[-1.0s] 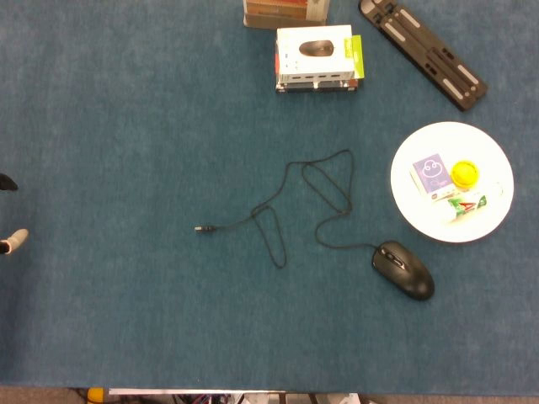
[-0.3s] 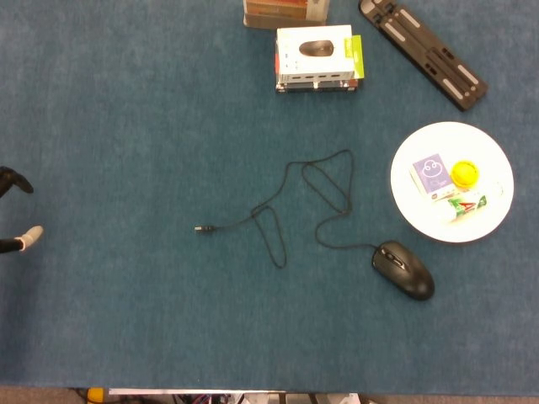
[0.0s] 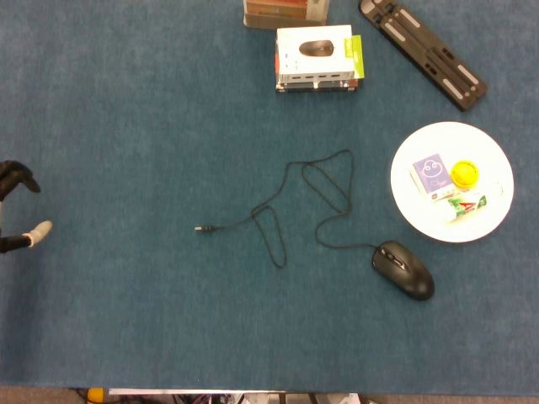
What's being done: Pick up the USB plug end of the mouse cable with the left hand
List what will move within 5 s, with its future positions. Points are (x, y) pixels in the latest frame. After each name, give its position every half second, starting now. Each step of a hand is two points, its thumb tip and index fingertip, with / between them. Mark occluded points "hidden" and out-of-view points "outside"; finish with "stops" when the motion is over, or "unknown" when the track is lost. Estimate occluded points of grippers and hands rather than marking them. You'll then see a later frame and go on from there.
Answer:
left robot hand: (50, 224)/(39, 190) (97, 219)/(90, 190) (140, 215)/(139, 190) (162, 232)/(165, 208) (177, 236)/(182, 219) (191, 235)/(197, 219) (199, 230)/(205, 213) (201, 229)/(205, 211) (205, 237)/(208, 219) (208, 235)/(212, 218) (209, 234)/(213, 219)

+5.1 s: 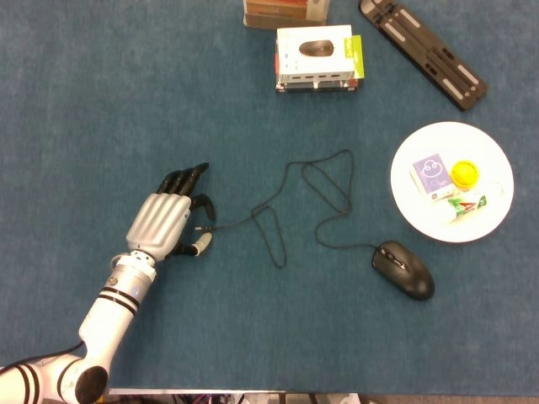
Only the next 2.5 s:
black USB plug of mouse cable: (205, 229) (205, 229) (205, 230) (206, 230) (214, 224) (206, 247)
left robot hand: (210, 234)/(213, 220) (209, 236)/(211, 226) (207, 233)/(209, 227) (209, 233)/(211, 228) (217, 227)/(218, 222) (210, 252)/(211, 246)

